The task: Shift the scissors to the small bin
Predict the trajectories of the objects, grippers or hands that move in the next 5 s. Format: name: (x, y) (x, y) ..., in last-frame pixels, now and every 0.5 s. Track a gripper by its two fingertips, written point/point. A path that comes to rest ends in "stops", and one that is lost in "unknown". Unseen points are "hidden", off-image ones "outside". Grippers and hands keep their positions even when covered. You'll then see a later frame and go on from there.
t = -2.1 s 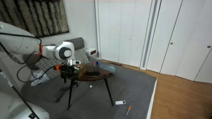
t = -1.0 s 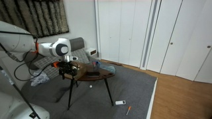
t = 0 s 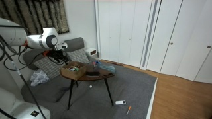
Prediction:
gripper: (67, 65)/(60, 63) (67, 65)/(60, 63) (70, 65)/(65, 63) (74, 66)/(69, 64) (76, 67)/(73, 66) (79, 68)/(77, 66) (81, 69)/(78, 67) (83, 69)/(80, 68) (82, 68)/(80, 67) stops

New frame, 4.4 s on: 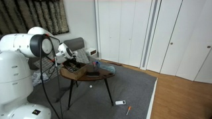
pink-handled scissors: hidden hidden hidden hidden hidden hidden hidden hidden (80, 62) (81, 57) (83, 56)
gripper: (81, 68)/(78, 67) (82, 67)/(79, 66) (83, 68)/(80, 67) (83, 68)/(81, 67) (84, 68)/(81, 67) (83, 68)/(82, 67) (83, 67)/(83, 67) (82, 64)/(82, 64) (81, 59)/(80, 59) (81, 53)/(81, 53) (82, 53)/(82, 53)

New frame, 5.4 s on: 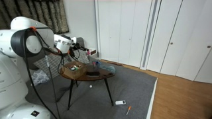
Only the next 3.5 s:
pink-handled scissors: (88, 54) (92, 55) (96, 56) (97, 57) (97, 60) (96, 63) (95, 66) (95, 66)
gripper: (88, 50)/(88, 50) (92, 51)/(92, 51) (95, 52)/(95, 52) (97, 54)/(96, 53) (97, 55)/(97, 55) (97, 55)/(96, 54) (95, 53)/(94, 52) (90, 49)/(87, 48)

